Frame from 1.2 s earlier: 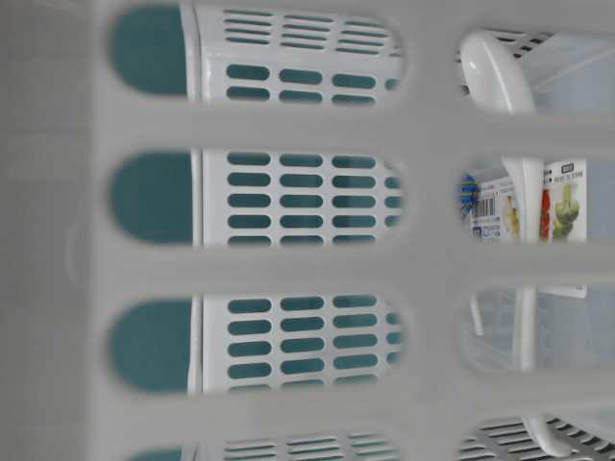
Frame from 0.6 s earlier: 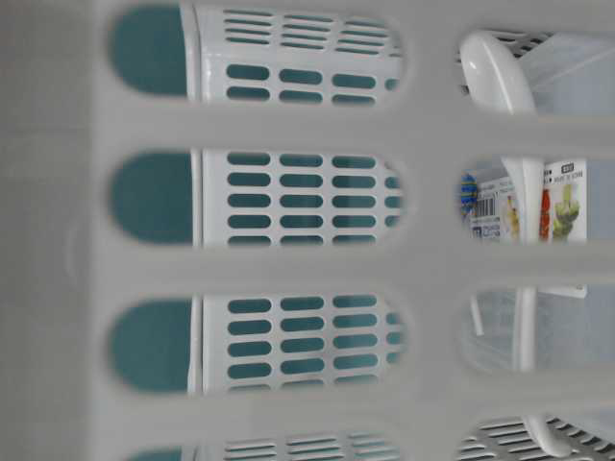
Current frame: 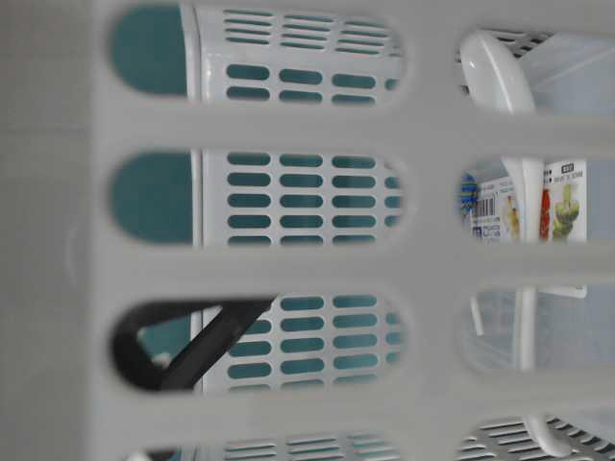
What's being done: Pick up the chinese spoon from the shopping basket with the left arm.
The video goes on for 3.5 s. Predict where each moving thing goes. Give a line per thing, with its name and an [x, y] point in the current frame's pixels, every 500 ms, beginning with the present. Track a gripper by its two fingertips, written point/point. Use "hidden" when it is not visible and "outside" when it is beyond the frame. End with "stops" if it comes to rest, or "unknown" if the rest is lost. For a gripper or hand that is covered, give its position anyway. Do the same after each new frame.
white chinese spoon: [517, 219] [517, 219] [517, 219] [364, 220] [209, 221] [114, 221] [99, 221] [101, 221]
black robot gripper: [300, 275]/[286, 269] [449, 234]/[428, 229] [566, 231]/[539, 229] [405, 231]/[394, 229] [239, 231]/[246, 230] [137, 228]/[145, 225] [121, 228]/[128, 224] [123, 228]/[131, 224]

